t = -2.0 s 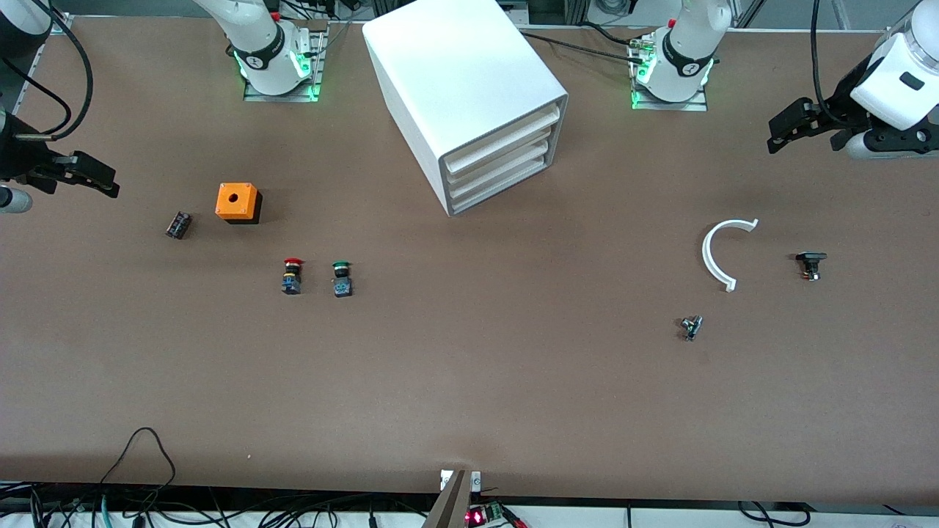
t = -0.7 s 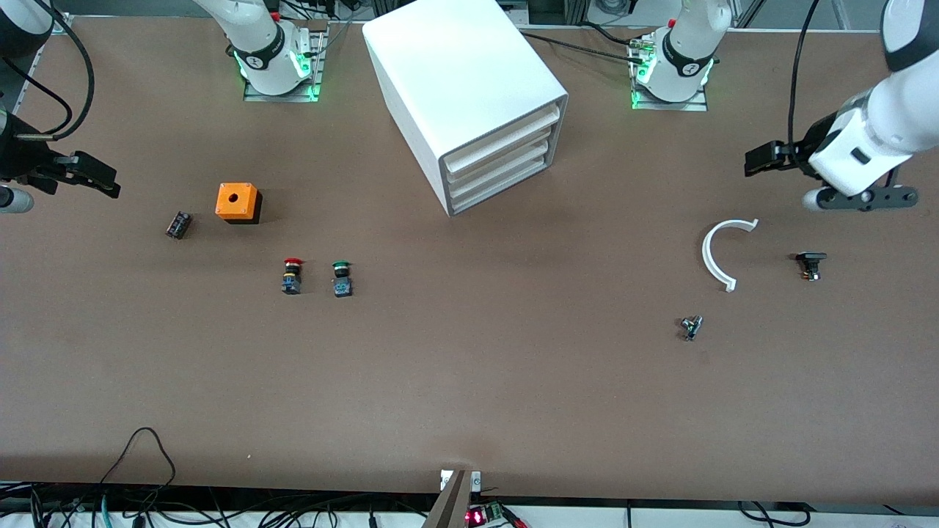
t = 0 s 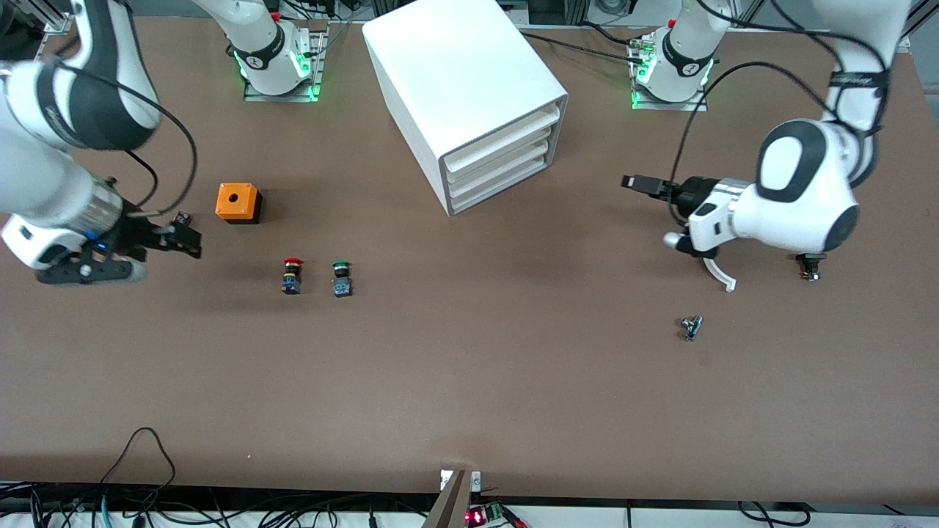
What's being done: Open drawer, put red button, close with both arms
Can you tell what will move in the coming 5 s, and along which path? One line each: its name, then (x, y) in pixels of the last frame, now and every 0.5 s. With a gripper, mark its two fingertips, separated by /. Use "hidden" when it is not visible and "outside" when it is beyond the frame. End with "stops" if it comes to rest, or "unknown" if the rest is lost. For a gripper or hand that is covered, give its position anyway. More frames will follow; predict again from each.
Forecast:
red push button: (292, 276) (292, 276) (292, 276) (292, 276) (292, 276) (289, 282) (293, 301) (337, 305) (443, 248) (492, 212) (510, 198)
white drawer: (477, 125) (477, 125) (477, 125) (479, 127) (500, 158) (521, 189) stops
robot's left gripper: (622, 181)/(649, 190) (547, 165)/(567, 175) (523, 145)/(540, 155) (515, 142)/(526, 148) (549, 194)/(555, 197) (578, 232)/(595, 238) (707, 230)/(743, 246) (802, 161)/(859, 162) (798, 167)/(854, 163) stops
robot's right gripper: (147, 257)/(198, 254) (219, 288)/(262, 282) (260, 285)/(299, 279) (268, 278)/(306, 272) (276, 276)/(303, 272) (283, 282)/(296, 280) (268, 310)/(283, 305) (327, 307)/(342, 297) (431, 257)/(442, 243) (493, 222)/(495, 207) (510, 208)/(506, 194)

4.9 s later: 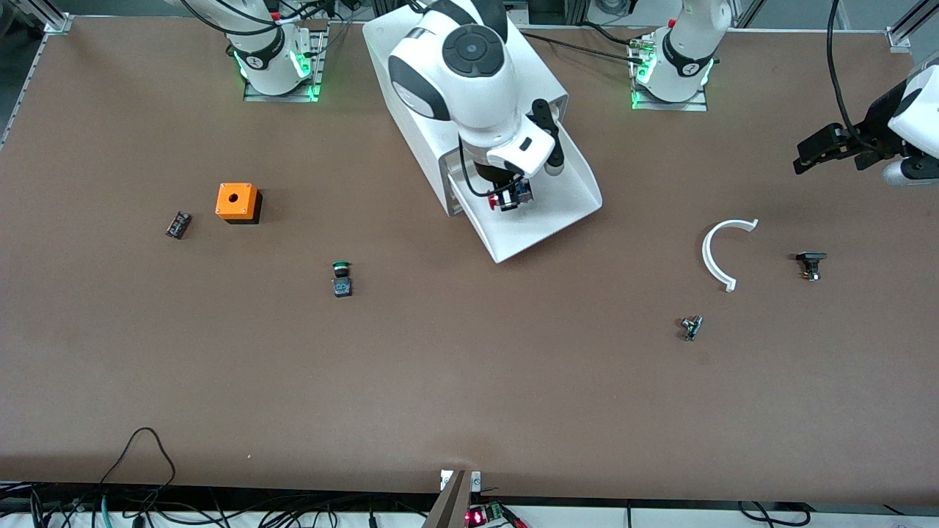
white drawer: (521, 189) (521, 189) (521, 189) (521, 189) (521, 189) (521, 189) (517, 183) (504, 165) (494, 150) (484, 136) (477, 125)
robot's left gripper: (797, 169)/(854, 165) (796, 171)/(852, 167) (796, 174)/(852, 171) (798, 189)/(853, 185) (731, 234)/(778, 226) (627, 273)/(662, 256) (584, 254)/(620, 241) (537, 197)/(576, 193) (521, 167)/(560, 167) (614, 223)/(658, 218) (757, 169)/(815, 168)
robot's right gripper: (508, 208)/(505, 194) (515, 209)/(510, 196) (518, 206)/(513, 194) (524, 211)/(516, 183) (455, 235)/(472, 190) (274, 288)/(329, 272) (191, 268)/(244, 280) (63, 235)/(118, 254) (45, 215)/(104, 224) (55, 181)/(114, 188) (64, 179)/(120, 184)

